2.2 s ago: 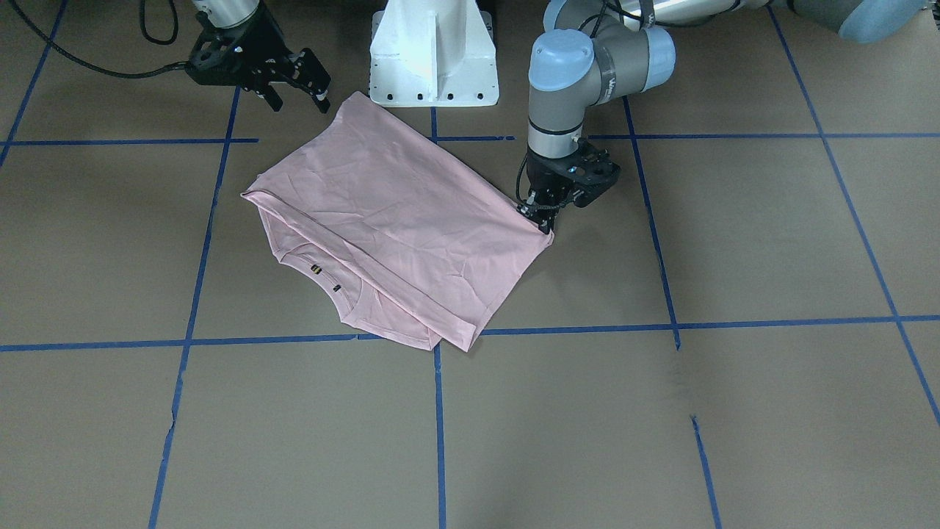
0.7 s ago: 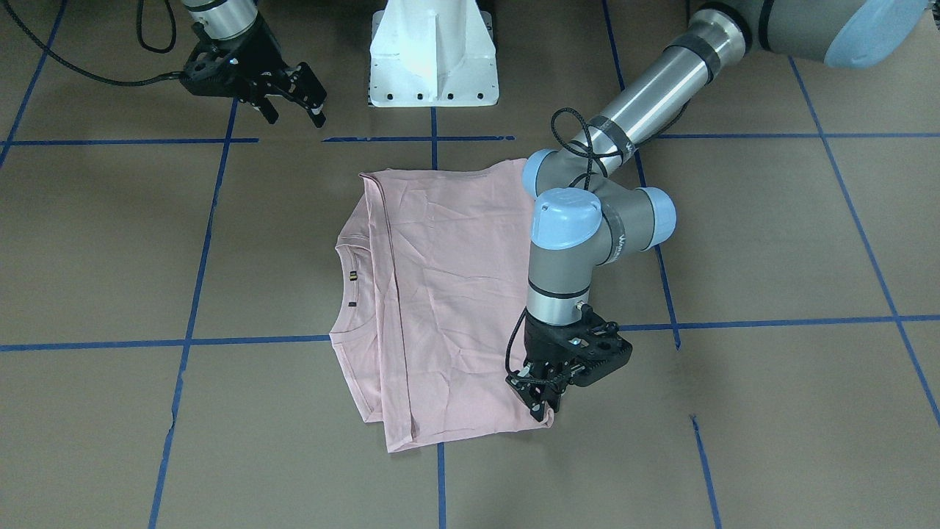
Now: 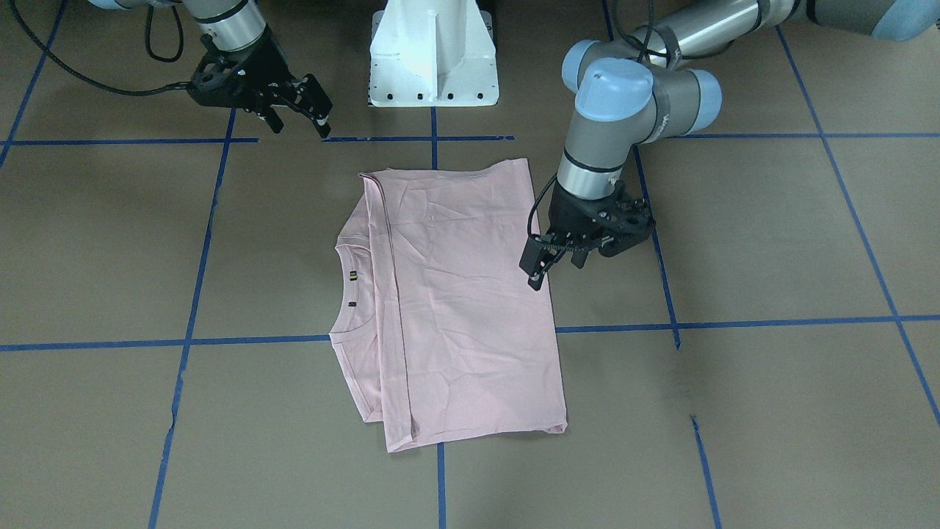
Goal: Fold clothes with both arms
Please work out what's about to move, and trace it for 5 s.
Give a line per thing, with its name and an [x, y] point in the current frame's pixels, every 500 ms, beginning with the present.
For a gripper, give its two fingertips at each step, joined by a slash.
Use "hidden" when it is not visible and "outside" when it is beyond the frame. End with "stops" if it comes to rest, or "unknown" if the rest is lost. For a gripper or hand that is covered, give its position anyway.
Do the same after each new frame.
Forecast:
robot's left gripper: [574, 267]/[534, 287] [542, 181]/[515, 207] [531, 150]/[507, 177] [532, 149]/[510, 176] [526, 161]/[516, 173] [518, 166]/[518, 166] stops
robot's right gripper: [327, 137]/[283, 134] [324, 140]/[281, 136] [324, 142]/[280, 138] [325, 142]/[281, 138] [324, 142]/[281, 138] [323, 144]/[279, 139] [326, 151]/[283, 145] [357, 182]/[314, 174] [377, 196]/[333, 185] [391, 206]/[348, 194] [391, 205]/[348, 193]

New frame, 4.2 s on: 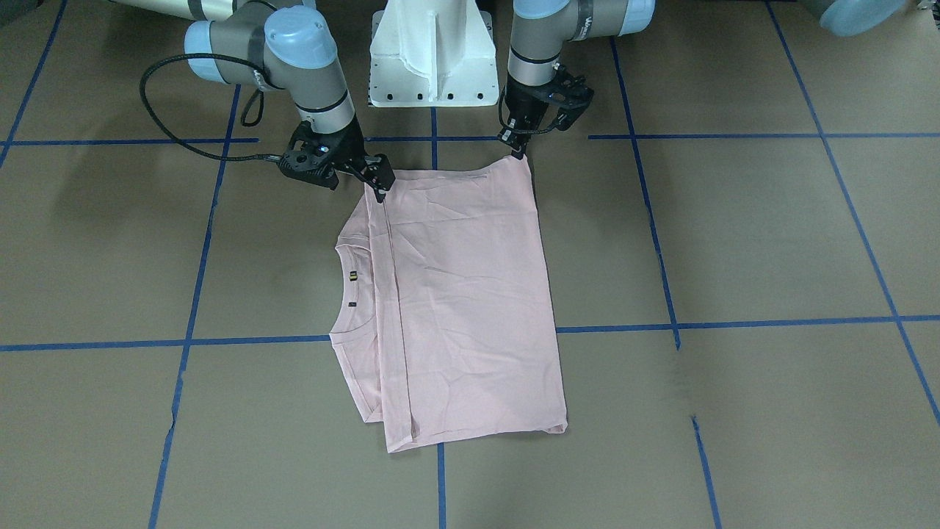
pink T-shirt: [446, 304] [446, 304] [446, 304] [446, 304] [446, 304] [446, 303] [450, 293] [456, 278] [458, 275] [460, 272] [464, 281]
robot's left gripper: [518, 159]/[518, 159] [521, 159]/[520, 159] [521, 159]/[521, 159] [521, 159]/[521, 159] [522, 159]/[521, 159] [522, 159]/[521, 159] [520, 154]/[520, 154] [510, 111]/[510, 111] [507, 92]/[506, 92] [533, 140]/[533, 140] [539, 168]/[539, 168]
robot's right gripper: [382, 201]/[339, 190] [392, 206]/[348, 194] [391, 205]/[348, 193] [389, 205]/[349, 194] [377, 204]/[365, 201] [373, 203]/[372, 202] [376, 195]/[375, 195] [365, 170]/[364, 170] [370, 148]/[369, 148] [380, 186]/[378, 186] [389, 235]/[388, 235]

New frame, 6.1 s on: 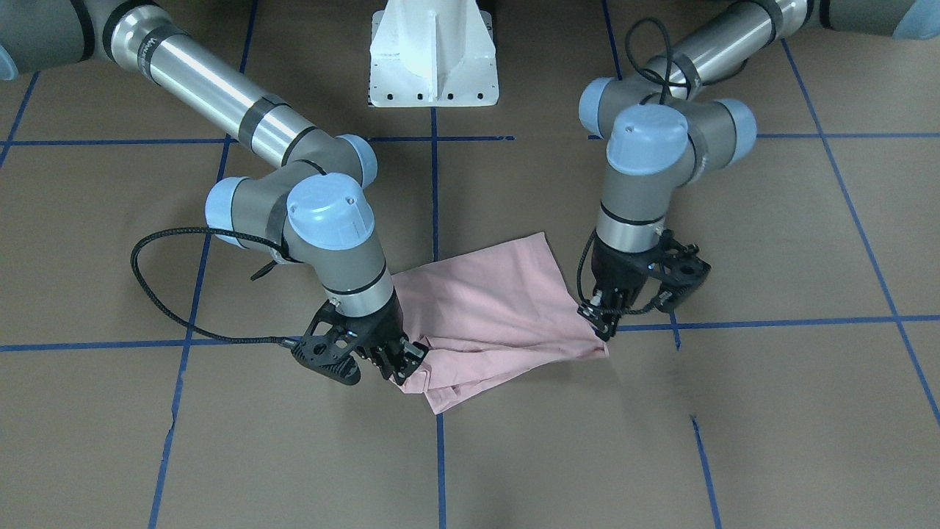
robot's left gripper: [630, 352]/[616, 362] [653, 336]/[611, 362] [710, 279]/[664, 294] [876, 233]/[818, 238] outside/[930, 187] outside outside stops
robot's right gripper: [409, 400]/[386, 391] [405, 418]/[350, 400] [223, 396]/[160, 384] outside outside outside stops

